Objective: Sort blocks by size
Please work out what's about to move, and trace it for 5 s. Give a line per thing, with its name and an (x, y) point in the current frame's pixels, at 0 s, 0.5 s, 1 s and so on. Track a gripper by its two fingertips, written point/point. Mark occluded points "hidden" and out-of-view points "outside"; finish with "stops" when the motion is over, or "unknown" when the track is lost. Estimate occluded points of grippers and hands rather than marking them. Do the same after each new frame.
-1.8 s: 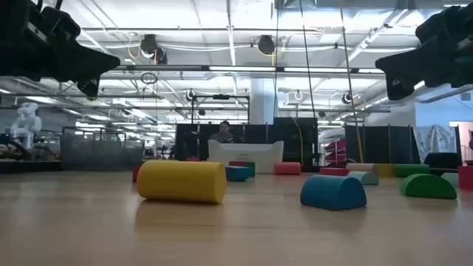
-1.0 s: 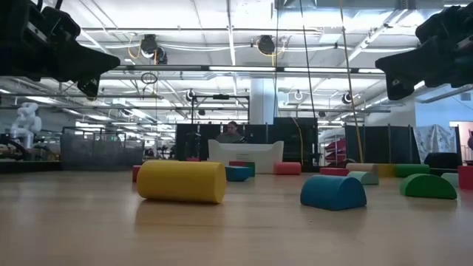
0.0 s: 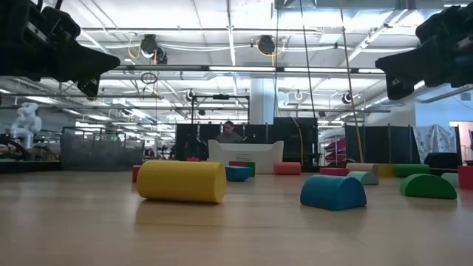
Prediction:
red cylinder block: (287, 168) (287, 168) (287, 168) (287, 168) (287, 168) (287, 168) (287, 168) (287, 168) (288, 161) (285, 146) (262, 115)
robot's left gripper: (118, 63)/(117, 62) (120, 64)/(119, 63) (124, 66)/(124, 65) (126, 55)/(126, 55) (128, 74)/(128, 74) (136, 96)/(136, 96) (138, 107)/(138, 107) (136, 112)/(136, 112) (136, 112)/(136, 112) (137, 107)/(137, 106) (137, 105)/(138, 105)
robot's right gripper: (375, 64)/(375, 64) (364, 57)/(364, 57) (342, 59)/(342, 59) (310, 82)/(310, 82) (289, 115)/(293, 113) (289, 146)/(291, 144) (291, 155)/(291, 153) (294, 167)/(294, 165) (296, 177)/(296, 175) (295, 152)/(296, 152) (261, 110)/(263, 111)

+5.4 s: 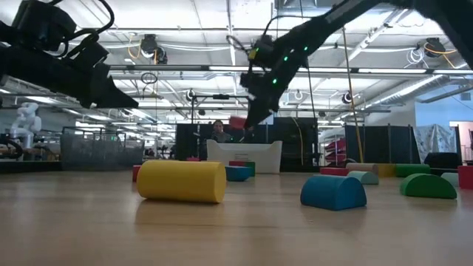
natural wood cylinder block: (361, 170) (361, 170) (361, 170) (361, 170) (361, 170) (361, 170) (361, 170) (361, 170) (360, 170) (352, 168) (326, 147)
robot's left gripper: (137, 106)/(138, 106) (137, 106)/(138, 106) (137, 106)/(138, 106) (137, 107)/(137, 107) (133, 115)/(134, 115) (133, 116)/(134, 116) (134, 115)/(134, 115) (133, 115)/(134, 115) (134, 115)/(134, 115) (143, 97)/(143, 96) (148, 94)/(149, 93)
robot's right gripper: (245, 131)/(247, 131) (254, 156)/(256, 156) (254, 159)/(258, 159) (254, 141)/(257, 141) (287, 116)/(289, 118) (329, 128)/(332, 129) (363, 154)/(368, 153) (359, 159)/(365, 159) (361, 172)/(367, 171) (356, 172)/(359, 171) (319, 147)/(323, 147)

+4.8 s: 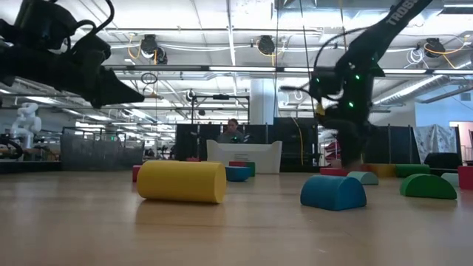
natural wood cylinder block: (347, 166) (294, 119) (262, 128) (251, 142) hidden hidden hidden hidden hidden hidden hidden
blue cylinder block: hidden hidden hidden hidden hidden hidden hidden hidden (172, 151) (183, 132) (191, 116)
robot's left gripper: (144, 99)/(144, 99) (157, 93)/(158, 89) (165, 103)/(165, 100) (164, 120)/(163, 118) (155, 136)/(151, 137) (150, 151)/(145, 154) (160, 163)/(152, 169) (166, 171)/(160, 177) (170, 161)/(169, 164) (189, 128)/(189, 128) (196, 111)/(196, 110)
robot's right gripper: (342, 165)/(346, 164) (291, 116)/(294, 117) (259, 129)/(262, 129) (247, 144)/(251, 144) (246, 150)/(252, 149) (239, 136)/(245, 135) (236, 135)/(242, 135) (245, 139)/(249, 139) (234, 135)/(237, 135) (214, 110)/(215, 116) (196, 98)/(199, 104)

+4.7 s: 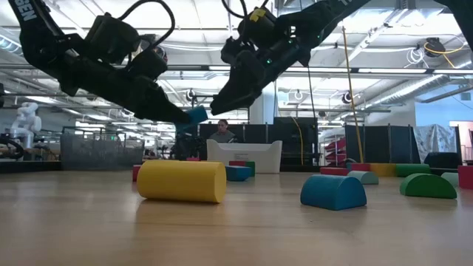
blue cylinder block: (190, 118) (191, 115) (193, 111) (194, 107) hidden hidden hidden hidden hidden hidden hidden
robot's left gripper: (192, 121)/(192, 121) (197, 109)/(197, 108) (197, 109)/(197, 108) (198, 107)/(197, 105) (190, 122)/(193, 122) (191, 121)/(192, 123) (187, 121)/(191, 123) (193, 119)/(196, 121) (194, 118)/(196, 121) (200, 108)/(201, 110) (200, 107)/(202, 109)
robot's right gripper: (209, 105)/(211, 111) (196, 98)/(199, 104) (197, 100)/(200, 105) (200, 104)/(202, 107) (223, 116)/(226, 117) (250, 137)/(255, 138) (250, 148)/(256, 148) (274, 116)/(280, 118) (337, 113)/(340, 115) (393, 148)/(393, 145) (400, 153)/(403, 148)

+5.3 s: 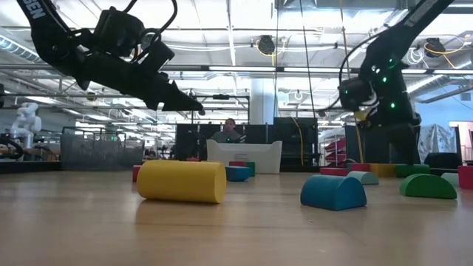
green cylinder block: (412, 171) (412, 171) (413, 171) (368, 157) (324, 143) (283, 137) (242, 131) hidden hidden hidden hidden
robot's left gripper: (201, 105)/(202, 107) (200, 106)/(202, 108) (200, 106)/(202, 108) (200, 106)/(202, 108) (200, 106)/(202, 108) (200, 106)/(202, 108) (199, 110)/(201, 112) (196, 113)/(199, 116) (195, 114)/(198, 117) (193, 119)/(195, 122) (190, 125)/(192, 128)
robot's right gripper: (412, 165)/(414, 159) (413, 175)/(414, 170) (412, 175)/(413, 172) (379, 166)/(382, 166) (319, 142)/(322, 144) (274, 124)/(277, 126) (238, 130)/(242, 132) (231, 144)/(237, 146) (245, 138)/(251, 138) (282, 112)/(285, 113) (334, 114)/(336, 114)

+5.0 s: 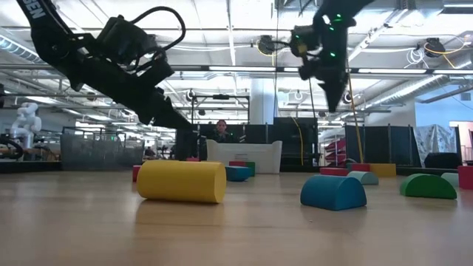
small yellow block: (378, 170) (378, 170) (378, 170) (376, 170) (361, 170) stops
robot's left gripper: (190, 125)/(192, 128) (193, 121)/(195, 124) (193, 120)/(196, 122) (193, 120)/(195, 122) (193, 120)/(195, 122) (193, 120)/(195, 122) (196, 118)/(195, 115) (176, 100)/(163, 88) (139, 93)/(119, 76) (126, 114)/(106, 101) (134, 120)/(119, 109)
robot's right gripper: (334, 114)/(336, 114) (371, 142)/(378, 140) (382, 159)/(391, 156) (378, 166)/(387, 163) (363, 160)/(372, 161) (326, 137)/(332, 141) (279, 93)/(279, 104) (251, 85)/(248, 101) (206, 118)/(210, 127) (173, 120)/(184, 127) (189, 195)/(205, 188)

